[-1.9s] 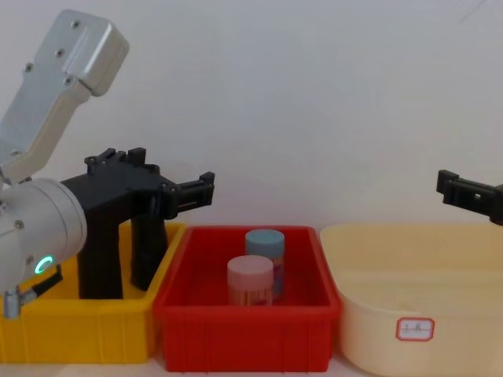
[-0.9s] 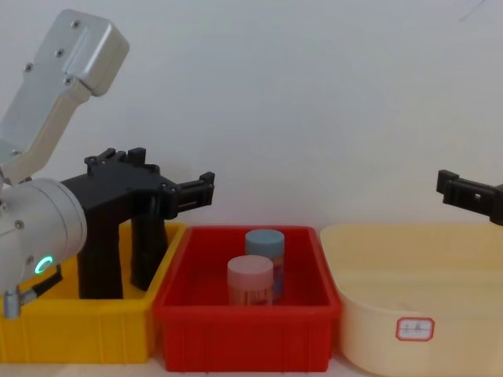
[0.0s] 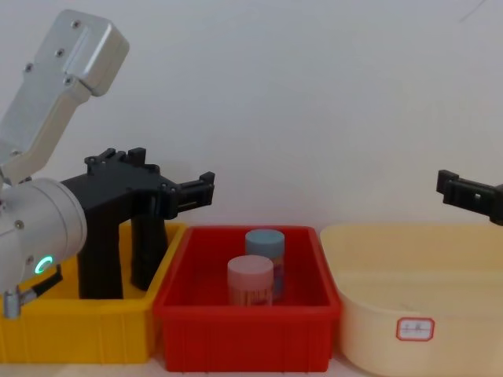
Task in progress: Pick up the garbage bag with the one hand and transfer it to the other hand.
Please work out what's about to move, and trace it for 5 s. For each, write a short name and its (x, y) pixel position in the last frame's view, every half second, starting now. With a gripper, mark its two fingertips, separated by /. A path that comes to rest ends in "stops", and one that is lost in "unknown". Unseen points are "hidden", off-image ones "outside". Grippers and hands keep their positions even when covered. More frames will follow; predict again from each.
robot's left gripper: (144, 154)/(209, 181) (144, 154)/(209, 181) (142, 154)/(207, 181) (105, 166)/(168, 195) (66, 184)/(124, 211) (70, 191)/(125, 215) (52, 191)/(107, 212) (55, 193)/(109, 216) (61, 201)/(114, 225) (67, 205)/(119, 229) (71, 206)/(122, 229)

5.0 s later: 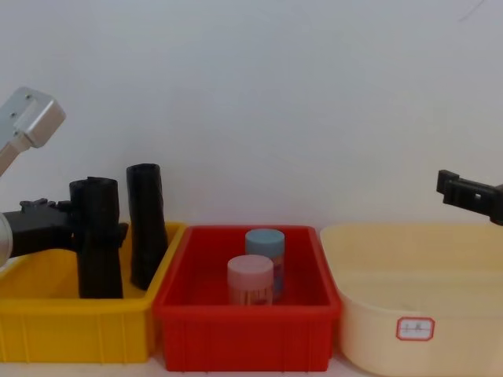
black garbage bag roll: (97, 247) (95, 247) (92, 246) (93, 242) (97, 194) (126, 133) (184, 96) (257, 102) (307, 126) (333, 141) (342, 138)
robot's left gripper: (71, 206)/(122, 229) (80, 209)/(117, 226) (85, 211)/(112, 224) (87, 209)/(112, 219) (92, 159)/(116, 168) (113, 91)/(136, 99) (177, 51)/(200, 60) (257, 55)/(282, 65) (310, 83)/(337, 95) (334, 96)/(362, 109) (341, 99)/(370, 112)
robot's right gripper: (439, 176)/outside (439, 176)/outside (439, 176)/outside (439, 176)/outside (439, 176)/outside (438, 177)/outside (406, 178)/(470, 164) (375, 166)/(432, 149) (380, 156)/(437, 140) (394, 148)/(451, 132) (395, 145)/(453, 129)

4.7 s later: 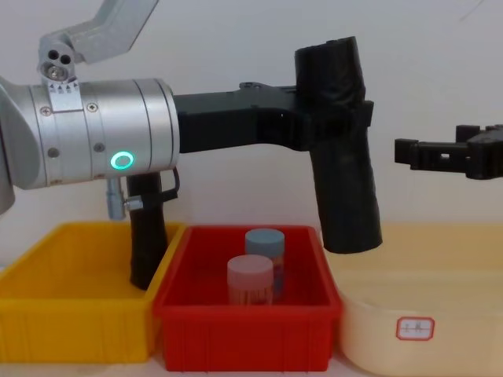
black garbage bag roll: (340, 145) (344, 134) (348, 121) (348, 108) (352, 99) (362, 97) (373, 97) (383, 104) (387, 104) (389, 103) (407, 124)
robot's left gripper: (338, 99)/(367, 112) (343, 97)/(372, 111) (347, 72)/(376, 86) (342, 59)/(371, 73) (351, 55)/(380, 68) (359, 53)/(389, 63) (371, 55)/(403, 63) (379, 61)/(411, 69) (381, 64)/(414, 72) (383, 65)/(416, 73) (371, 63)/(431, 77)
robot's right gripper: (396, 147)/(453, 131) (393, 146)/(450, 129) (397, 160)/(453, 142) (401, 168)/(456, 149) (382, 171)/(436, 151) (373, 172)/(426, 152) (360, 166)/(412, 146) (347, 156)/(398, 138) (346, 148)/(384, 135) (350, 145)/(379, 135) (361, 140)/(389, 131)

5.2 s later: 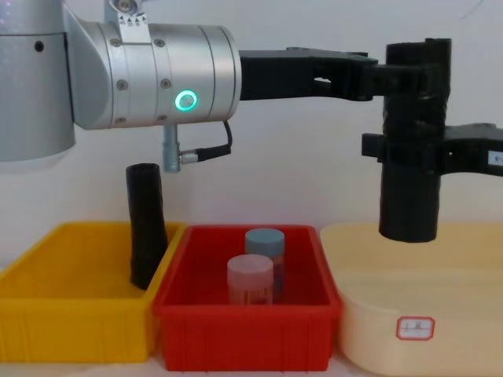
black garbage bag roll: (413, 141) (428, 145) (446, 151) (473, 177) (470, 254) (466, 289) stops
robot's left gripper: (366, 62)/(435, 79) (345, 62)/(411, 77) (284, 61)/(344, 77) (211, 74)/(266, 91) (181, 83)/(236, 101) (172, 86)/(226, 104) (162, 94)/(216, 113) (135, 122)/(189, 141) (123, 135)/(176, 154) (119, 139)/(172, 158) (117, 140)/(171, 160)
robot's right gripper: (364, 139)/(394, 131) (373, 139)/(403, 130) (397, 148)/(426, 138) (430, 167)/(457, 156) (435, 179)/(477, 160) (437, 183)/(485, 162) (438, 184)/(486, 162) (439, 184)/(486, 162) (421, 195)/(465, 173) (386, 219)/(421, 195) (377, 219)/(407, 197)

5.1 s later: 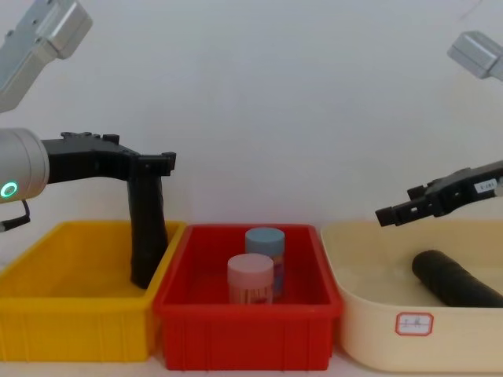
robot's right gripper: (376, 217)/(405, 195) (377, 207)/(402, 183) (372, 204)/(393, 178) (369, 203)/(390, 177) (346, 193)/(364, 168) (303, 189)/(318, 162) (268, 210)/(281, 181) (244, 231)/(256, 203) (233, 248)/(245, 218) (231, 254)/(242, 224) (230, 257)/(242, 226)

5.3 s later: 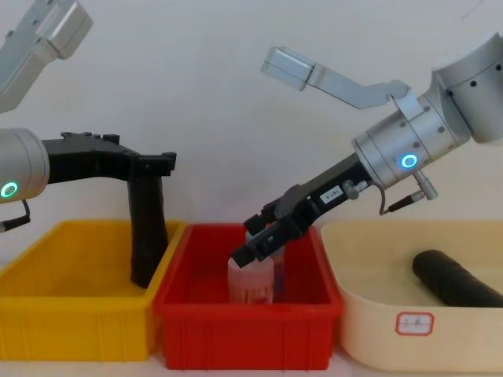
robot's right gripper: (230, 257)/(241, 227) (231, 255)/(243, 224) (243, 235)/(260, 205) (243, 247)/(259, 213) (240, 261)/(255, 224) (240, 266)/(256, 228) (241, 273)/(258, 235) (239, 277)/(255, 239) (235, 285)/(251, 247) (231, 293)/(247, 255) (231, 295)/(245, 260)

